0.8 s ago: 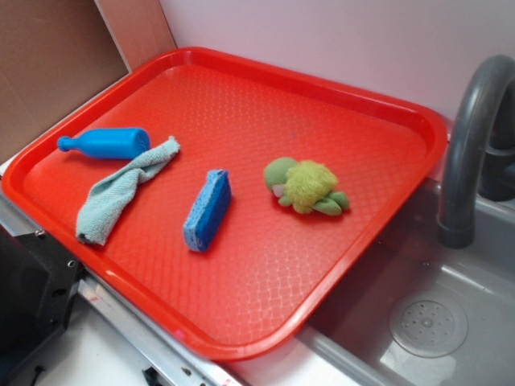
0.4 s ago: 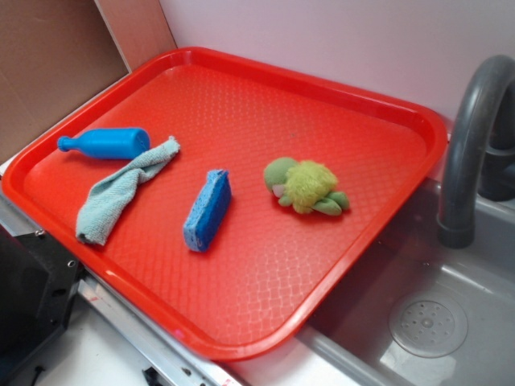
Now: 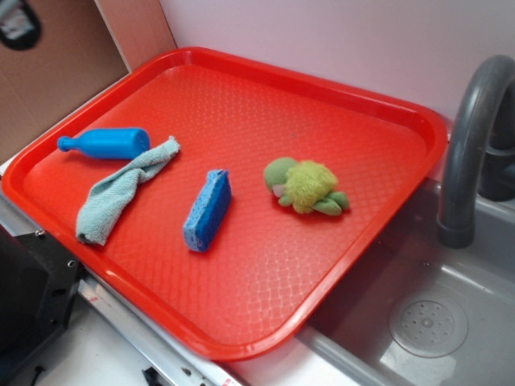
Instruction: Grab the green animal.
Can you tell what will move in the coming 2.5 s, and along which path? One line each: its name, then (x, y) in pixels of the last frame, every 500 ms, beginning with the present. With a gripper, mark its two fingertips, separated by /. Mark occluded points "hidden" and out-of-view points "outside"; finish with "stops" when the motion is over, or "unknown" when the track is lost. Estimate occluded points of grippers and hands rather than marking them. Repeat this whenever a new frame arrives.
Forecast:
green plush turtle: (306, 187) (306, 187) (306, 187) (306, 186) (309, 184) (277, 139)
robot's right gripper: (20, 6)/(42, 29) (185, 20)/(175, 59) (298, 88)/(274, 131) (322, 148)/(293, 193) (324, 173)/(300, 214) (296, 155)/(289, 184)

